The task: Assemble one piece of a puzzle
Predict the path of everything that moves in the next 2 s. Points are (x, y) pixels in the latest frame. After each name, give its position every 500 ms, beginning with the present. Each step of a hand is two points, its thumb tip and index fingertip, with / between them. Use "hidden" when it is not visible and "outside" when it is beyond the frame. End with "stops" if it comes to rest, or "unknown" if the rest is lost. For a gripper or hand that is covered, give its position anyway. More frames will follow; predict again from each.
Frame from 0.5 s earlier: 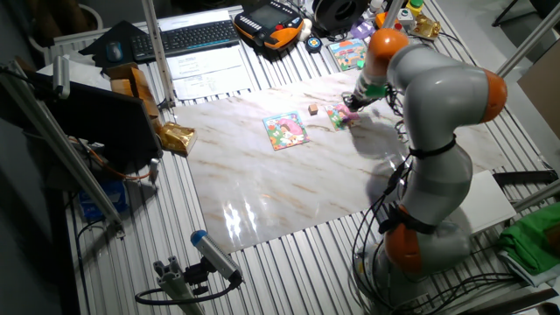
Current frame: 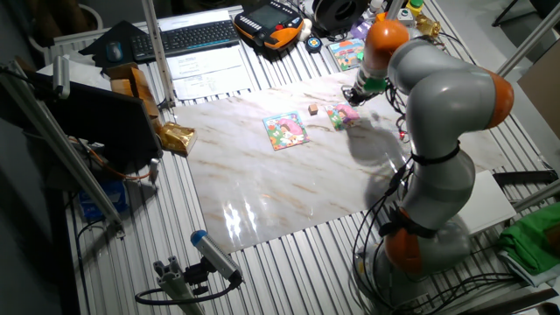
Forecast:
human hand: outside (192, 15)/(200, 17) (187, 19)/(195, 22) (192, 24)/(201, 27) (195, 27)/(204, 29)

